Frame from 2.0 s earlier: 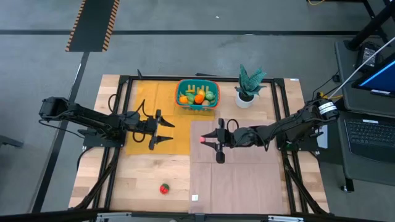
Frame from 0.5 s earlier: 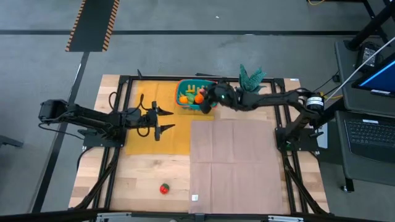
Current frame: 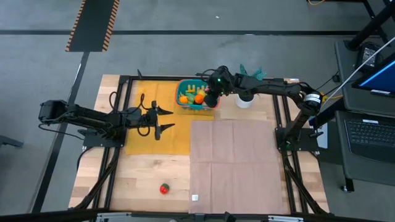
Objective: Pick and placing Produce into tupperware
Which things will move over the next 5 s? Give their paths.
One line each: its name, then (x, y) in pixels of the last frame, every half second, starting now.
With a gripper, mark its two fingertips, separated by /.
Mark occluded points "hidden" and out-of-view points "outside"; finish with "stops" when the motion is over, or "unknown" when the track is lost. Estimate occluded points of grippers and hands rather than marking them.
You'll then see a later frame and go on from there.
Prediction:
robot's left gripper: (174, 113)/(175, 124) (174, 113)/(175, 124) (174, 114)/(175, 125) (174, 114)/(175, 125) (174, 114)/(175, 125) (174, 118)/(175, 128) (175, 129)/(173, 140) (175, 132)/(172, 142) (175, 128)/(173, 142) (175, 124)/(174, 139) (172, 126)/(175, 143)
robot's right gripper: (206, 92)/(208, 89) (206, 96)/(208, 92) (204, 95)/(206, 92) (203, 96)/(207, 89) (196, 102)/(200, 93) (190, 115)/(193, 105) (205, 133)/(206, 122) (206, 139)/(206, 128) stops

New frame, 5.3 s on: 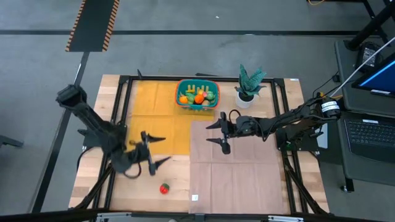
robot's left gripper: (167, 138)/(171, 156) (171, 165)/(177, 184) (178, 177)/(184, 195) (166, 178)/(178, 191) (159, 183)/(171, 195) (160, 184)/(172, 196) (160, 185)/(172, 197) (161, 184)/(173, 195) (159, 184)/(171, 194) (161, 184)/(171, 192) (163, 185)/(169, 191)
robot's right gripper: (206, 140)/(206, 129) (208, 144)/(208, 133) (210, 153)/(208, 142) stops

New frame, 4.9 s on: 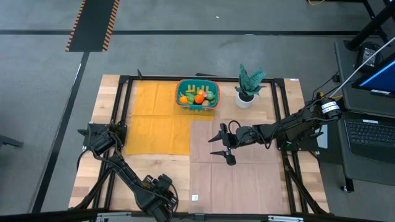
red toy strawberry: hidden hidden hidden hidden (183, 149) (200, 132) (207, 120) (194, 109) (183, 99) (184, 91) hidden
robot's left gripper: (163, 185)/(170, 191) (163, 184)/(168, 190) (166, 176)/(171, 182) (173, 162)/(177, 169) (183, 144)/(186, 152) (203, 127)/(204, 136) (212, 117)/(212, 125) (200, 107)/(200, 114) (191, 98)/(192, 104) (188, 89)/(190, 95) (194, 85)/(195, 90)
robot's right gripper: (210, 154)/(208, 143) (210, 154)/(208, 143) (210, 154)/(208, 143) (210, 154)/(208, 143) (213, 152)/(211, 141) (215, 156)/(212, 144) (216, 156)/(212, 145) (213, 149)/(212, 137) (213, 145)/(212, 134) (212, 140)/(212, 129) (213, 135)/(214, 124)

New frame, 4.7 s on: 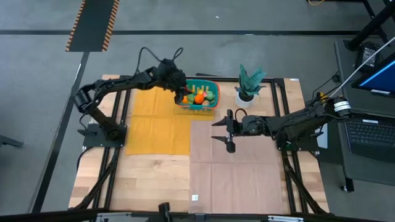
red toy strawberry: (185, 89) hidden hidden hidden hidden (195, 91) stops
robot's left gripper: (190, 87)/(191, 93) (196, 85)/(196, 90) (195, 84)/(196, 90) (195, 84)/(197, 92) (199, 105)/(197, 110) (195, 107)/(191, 112) (183, 96)/(184, 105) (160, 94)/(163, 103) (147, 94)/(151, 101) (150, 101)/(154, 109) (150, 103)/(155, 110)

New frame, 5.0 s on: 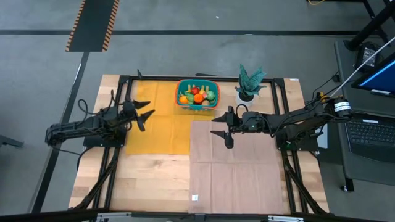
robot's left gripper: (151, 103)/(155, 110) (155, 107)/(157, 116) (158, 113)/(159, 122) stops
robot's right gripper: (211, 132)/(212, 121) (210, 131)/(212, 121) (210, 136)/(210, 125) (210, 135)/(210, 123) (215, 133)/(215, 121) (249, 131)/(248, 119) (251, 133)/(249, 121) stops

